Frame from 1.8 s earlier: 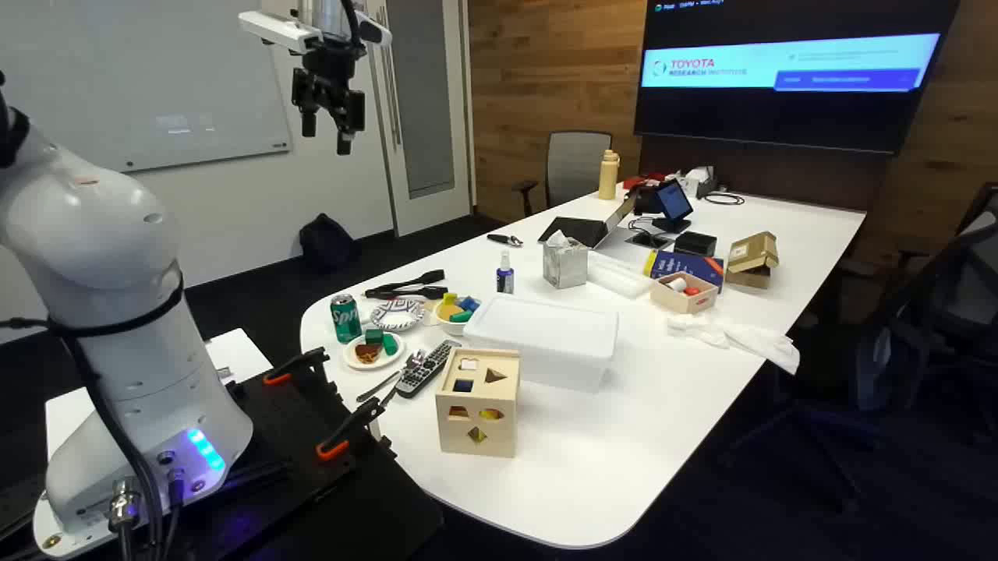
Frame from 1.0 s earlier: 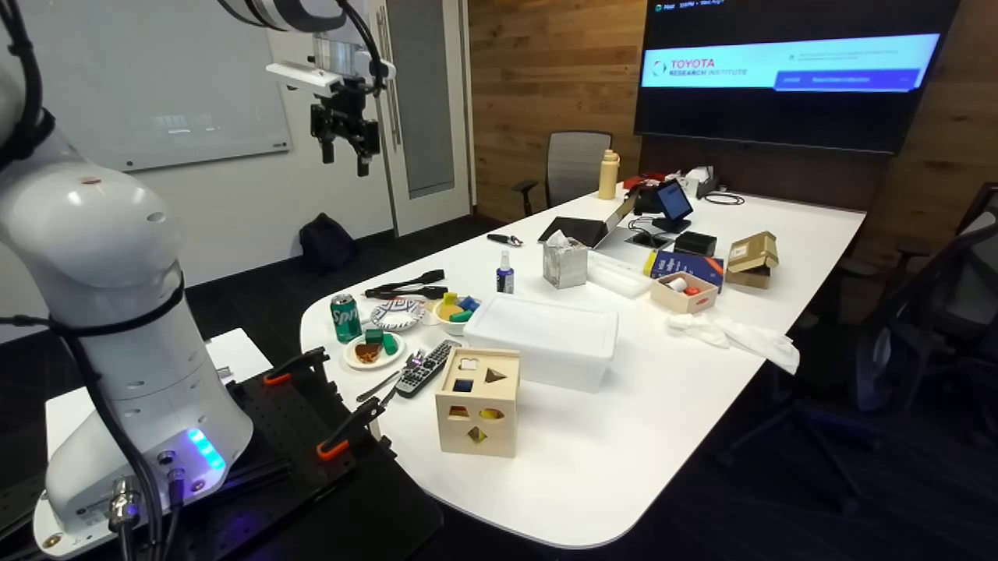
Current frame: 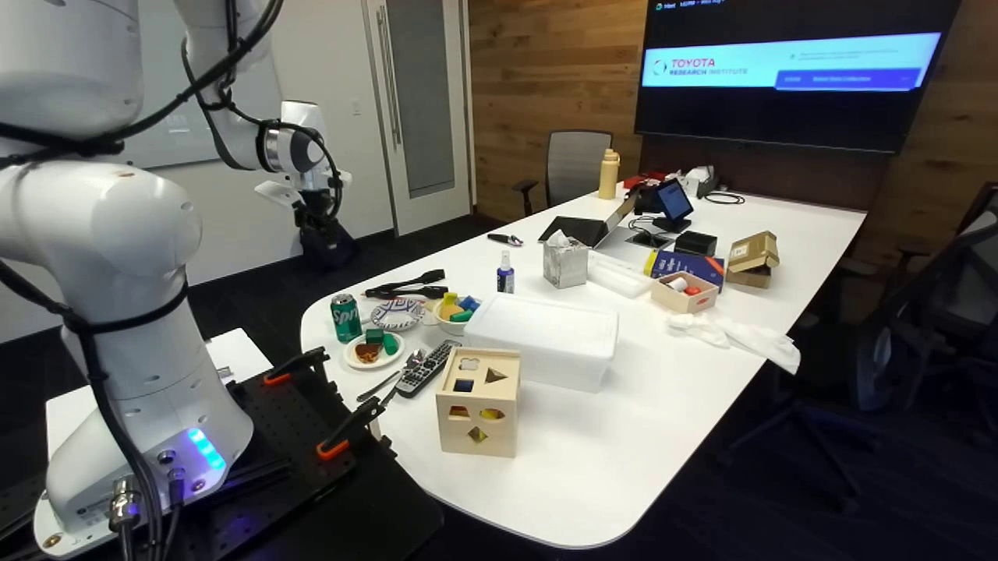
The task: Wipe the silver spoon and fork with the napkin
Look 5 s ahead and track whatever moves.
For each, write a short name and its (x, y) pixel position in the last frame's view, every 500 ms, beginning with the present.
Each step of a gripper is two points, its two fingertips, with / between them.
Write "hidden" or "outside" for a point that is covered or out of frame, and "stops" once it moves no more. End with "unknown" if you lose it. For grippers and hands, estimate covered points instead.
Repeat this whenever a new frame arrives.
white napkin: (348, 316) (348, 316) (348, 316) (348, 316) (348, 316) (348, 316) (345, 308) (347, 283) (362, 271) (377, 290) (386, 319)
gripper: (331, 255)/(310, 244) (343, 279)/(324, 268) (341, 296)/(324, 285) (348, 300)/(333, 292) (358, 308)/(343, 301) (359, 317)/(350, 312) (347, 309)/(347, 309) (349, 280)/(348, 280) (369, 262)/(369, 262) (391, 290)/(390, 290) (394, 319)/(394, 319)

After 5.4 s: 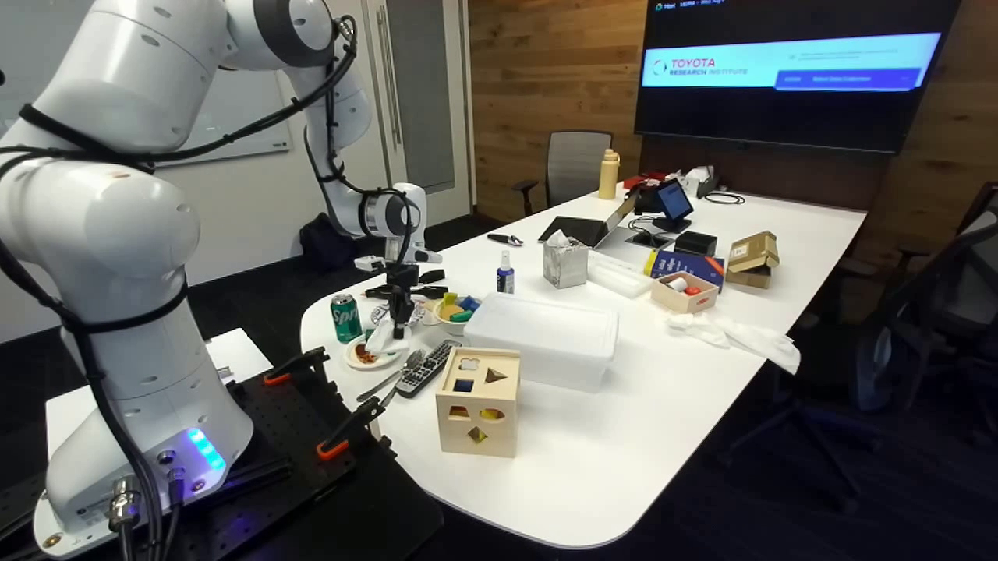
white napkin: (387, 338) (392, 352) (398, 354) (402, 347) (399, 353) (395, 350) (402, 351) (405, 355) (407, 354) (404, 352) (395, 352)
gripper: (399, 338)/(399, 338) (402, 352)/(402, 352) (410, 351)/(410, 351) (415, 344)/(414, 343) (410, 352)/(410, 352) (406, 348)/(406, 347) (415, 346)/(415, 346) (416, 358)/(416, 358) (410, 356)/(410, 356) (415, 346)/(414, 346) (405, 351)/(405, 351)

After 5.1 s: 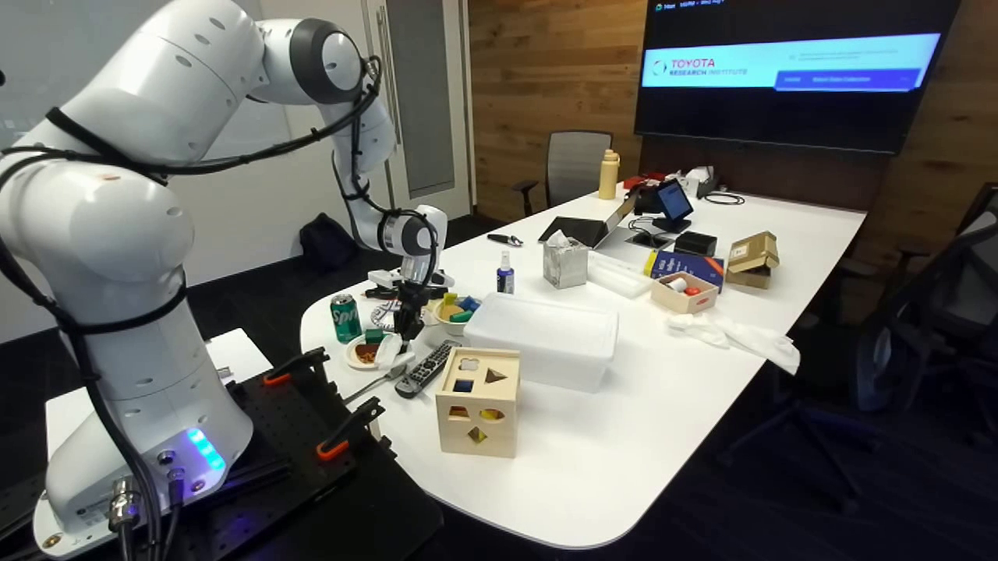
white napkin: (393, 352) (391, 355) (395, 348) (395, 330) (394, 299) (381, 290) (371, 293) (369, 301) stops
gripper: (402, 354)/(402, 353) (399, 359)/(399, 359) (408, 353)/(407, 352) (408, 331)/(407, 331) (405, 295)/(405, 295) (386, 277)/(386, 277) (372, 287)/(370, 287) (385, 289)/(370, 283) (394, 269)/(370, 262) (399, 246)/(377, 241) (400, 246)/(377, 240)

